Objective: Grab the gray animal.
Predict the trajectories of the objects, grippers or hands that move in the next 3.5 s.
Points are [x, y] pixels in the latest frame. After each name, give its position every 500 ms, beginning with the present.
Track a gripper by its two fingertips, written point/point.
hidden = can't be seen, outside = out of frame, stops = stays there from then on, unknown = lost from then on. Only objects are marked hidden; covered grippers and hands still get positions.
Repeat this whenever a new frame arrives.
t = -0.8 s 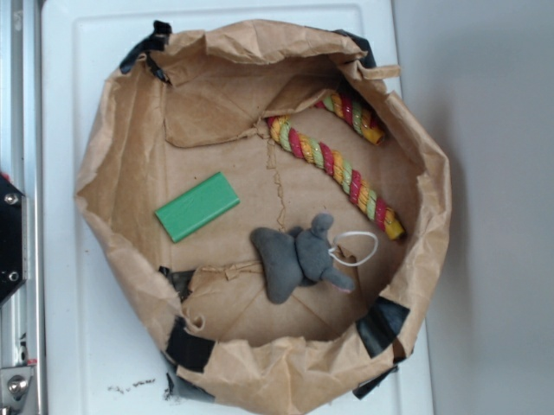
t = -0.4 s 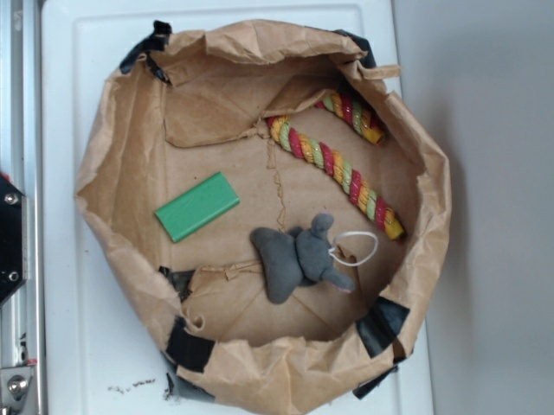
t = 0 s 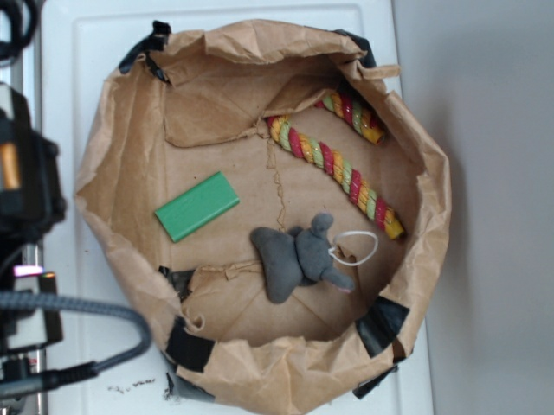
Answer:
gray plush animal: [298, 259] [298, 259] [298, 259] [298, 259] [298, 259] [300, 256] [300, 237] [300, 215]
robot's right gripper: [34, 170]/[52, 307] [166, 186]/[173, 309] [266, 195]/[275, 295] [296, 211]/[304, 297] [299, 211]/[308, 297] [302, 212]/[312, 288] [317, 236]/[324, 290] [310, 204]/[325, 259]

